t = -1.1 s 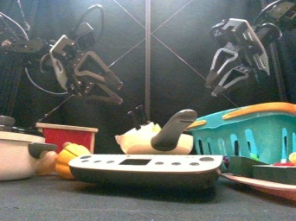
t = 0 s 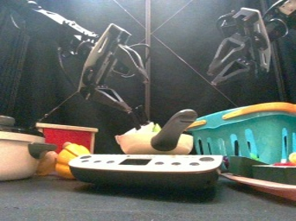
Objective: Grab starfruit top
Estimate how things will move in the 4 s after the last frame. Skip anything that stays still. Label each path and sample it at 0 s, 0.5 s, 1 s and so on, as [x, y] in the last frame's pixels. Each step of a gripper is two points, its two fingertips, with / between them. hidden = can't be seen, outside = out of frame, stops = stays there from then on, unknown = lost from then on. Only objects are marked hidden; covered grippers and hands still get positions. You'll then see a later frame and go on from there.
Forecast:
cream frying pan with gray handle: [158, 139] [158, 139] [158, 139] [158, 139] [158, 139] [156, 137] [153, 134] [152, 138] [152, 143]
yellow-green starfruit: [157, 133] [157, 133] [157, 133] [157, 133] [157, 133] [155, 132] [151, 131] [153, 129] [155, 127]
left gripper: [147, 82]/[130, 111] [148, 97]/[129, 118] [149, 112]/[128, 124] [167, 117]/[136, 131] [174, 125]/[136, 136] [172, 131]/[133, 140] [169, 136]/[131, 142] [170, 135]/[135, 139] [172, 133]/[141, 134]
right gripper: [209, 74]/[213, 84] [213, 76]/[217, 86] [217, 79]/[221, 89] [222, 84]/[226, 94] [224, 86]/[227, 96] [225, 87]/[228, 96] [226, 88]/[229, 98] stops

